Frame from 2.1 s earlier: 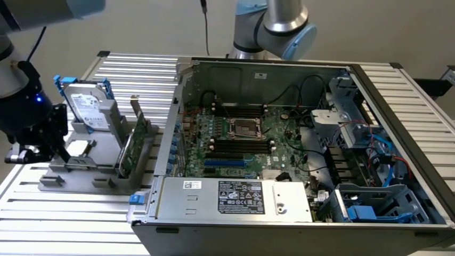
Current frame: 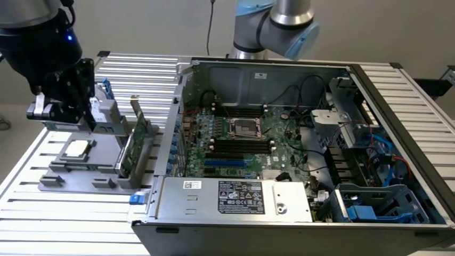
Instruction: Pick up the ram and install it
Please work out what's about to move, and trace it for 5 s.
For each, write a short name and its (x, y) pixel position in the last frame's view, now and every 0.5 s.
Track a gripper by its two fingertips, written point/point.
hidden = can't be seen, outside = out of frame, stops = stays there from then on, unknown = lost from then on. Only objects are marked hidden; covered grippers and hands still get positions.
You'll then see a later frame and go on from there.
green RAM stick: (85, 128) (93, 117) (102, 107) (112, 96) (125, 88) (140, 88) (156, 88) (173, 90) (190, 92) (206, 94) (222, 97)
gripper: (89, 127)/(88, 129) (98, 117)/(97, 119) (108, 107)/(107, 108) (119, 95)/(119, 97) (132, 87)/(131, 89) (147, 86)/(147, 88) (164, 87)/(163, 88) (180, 88)/(180, 89) (197, 90)/(196, 92) (213, 93)/(212, 95) (228, 97)/(228, 98)

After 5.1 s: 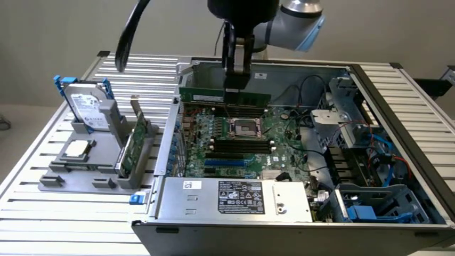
green RAM stick: (225, 97) (229, 97) (234, 97) (239, 97) (244, 97) (245, 97) (245, 97) (246, 97) (246, 98) stops
gripper: (231, 97)/(231, 99) (239, 98)/(239, 99) (244, 98)/(244, 99) (247, 97)/(247, 99) (249, 97)/(249, 98) (250, 96)/(250, 98) (250, 96)/(250, 97) (249, 96)/(250, 97) (250, 96)/(250, 98) stops

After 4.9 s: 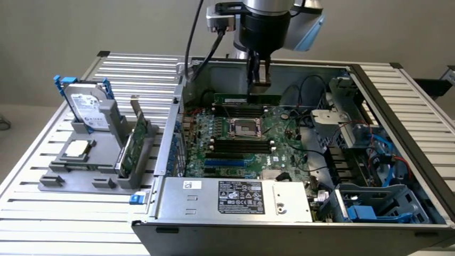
green RAM stick: (248, 100) (249, 102) (249, 104) (249, 105) (249, 105) (248, 105) (248, 106) (248, 110) (247, 113) (246, 118) (246, 122)
gripper: (251, 99)/(252, 100) (253, 101)/(253, 103) (253, 104)/(253, 105) (253, 104)/(253, 106) (253, 104)/(253, 106) (253, 104)/(253, 106) (252, 106)/(252, 107) (251, 109)/(252, 110) (251, 113)/(251, 114) (250, 117)/(250, 118) (249, 121)/(249, 123)

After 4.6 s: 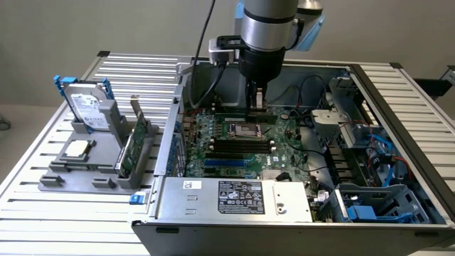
green RAM stick: (246, 119) (245, 123) (245, 126) (245, 129) (244, 132) (244, 135) (243, 138) (243, 139) stops
gripper: (250, 118)/(250, 119) (249, 122)/(249, 123) (248, 126)/(249, 127) (248, 129)/(248, 130) (248, 132)/(248, 133) (247, 135)/(247, 136) (247, 138)/(247, 139) (246, 140)/(246, 141) stops

